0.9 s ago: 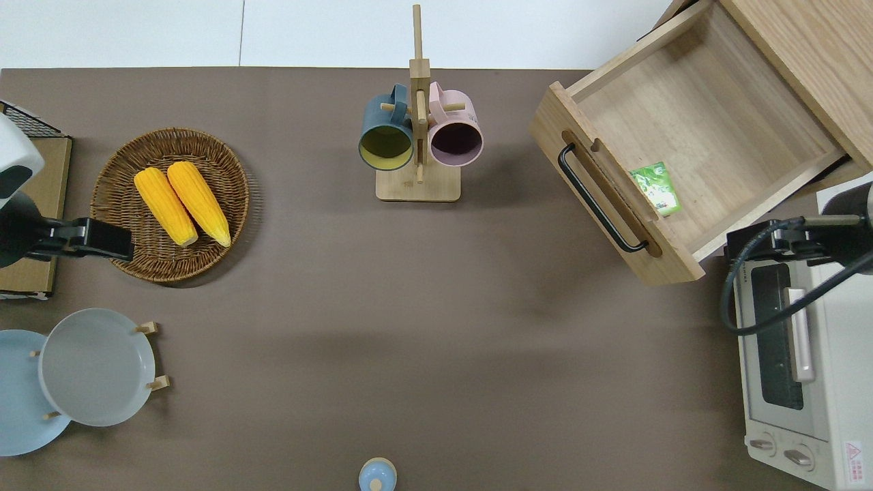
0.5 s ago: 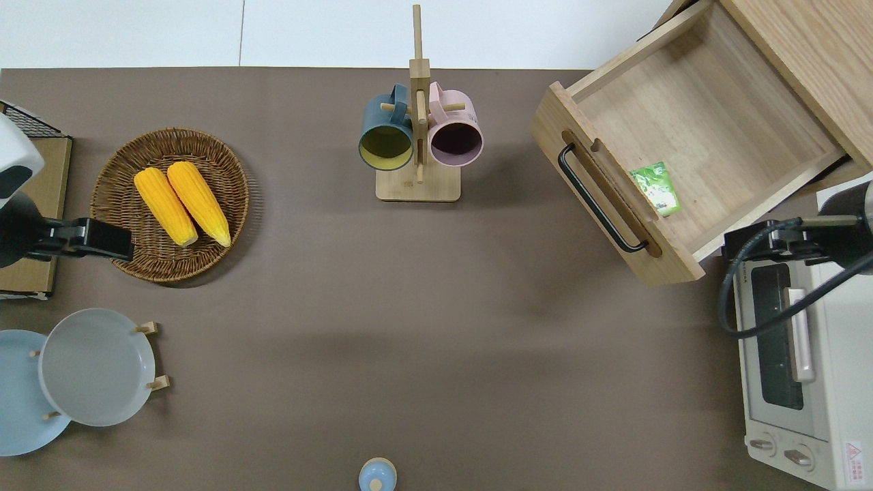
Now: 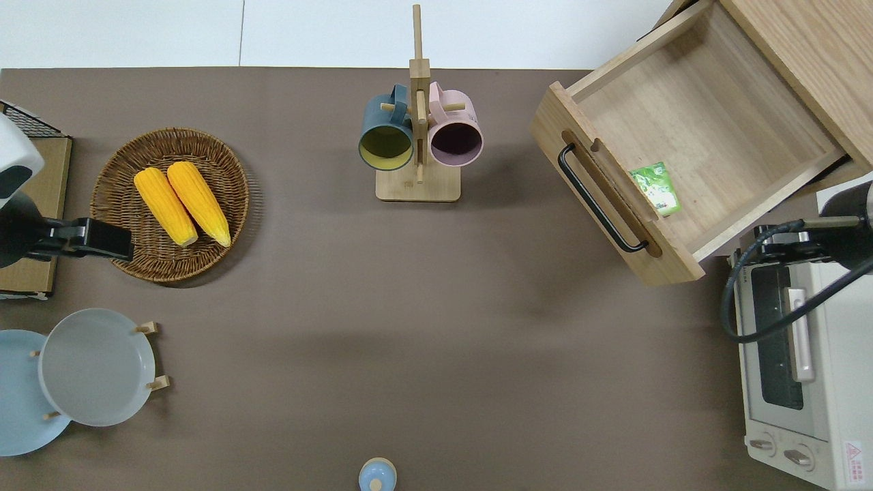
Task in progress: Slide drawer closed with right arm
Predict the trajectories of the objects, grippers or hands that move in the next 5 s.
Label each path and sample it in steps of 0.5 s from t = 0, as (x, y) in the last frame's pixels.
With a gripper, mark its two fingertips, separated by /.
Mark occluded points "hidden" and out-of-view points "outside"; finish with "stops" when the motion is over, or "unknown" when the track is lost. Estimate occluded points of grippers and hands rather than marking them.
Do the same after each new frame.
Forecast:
wooden drawer with black handle: (689, 143) (689, 143) (689, 143) (689, 143) (689, 143) (689, 143) (689, 143) (689, 143) (689, 143) (693, 141) (716, 124)
right gripper: (741, 239)/(741, 255) (752, 237)/(752, 254) (720, 246)/(721, 262) (685, 256)/(686, 271) (643, 263)/(646, 276) (590, 240)/(597, 252) (570, 225)/(579, 238) (564, 216)/(573, 228) (587, 199)/(596, 211) (607, 186)/(617, 199) (633, 169)/(643, 181)

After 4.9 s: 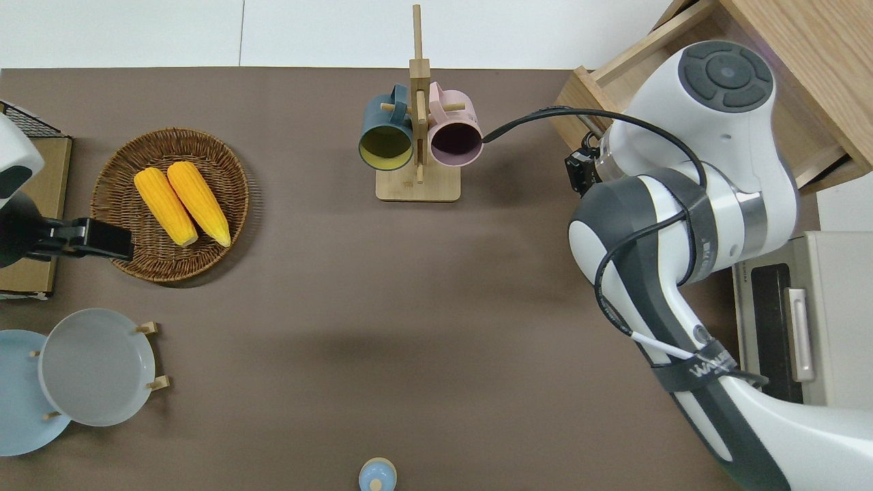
wooden drawer with black handle: (712, 127) (743, 106) (771, 87) (800, 67) (818, 55) stops
right gripper: (629, 172)/(638, 184) (661, 150)/(670, 162) (691, 130)/(700, 142) (723, 108)/(732, 121) (742, 96)/(752, 108) (738, 98)/(748, 110) (709, 116)/(718, 129) (702, 151)/(709, 164) (726, 192)/(730, 207) (740, 220)/(741, 236) (734, 233)/(734, 249)

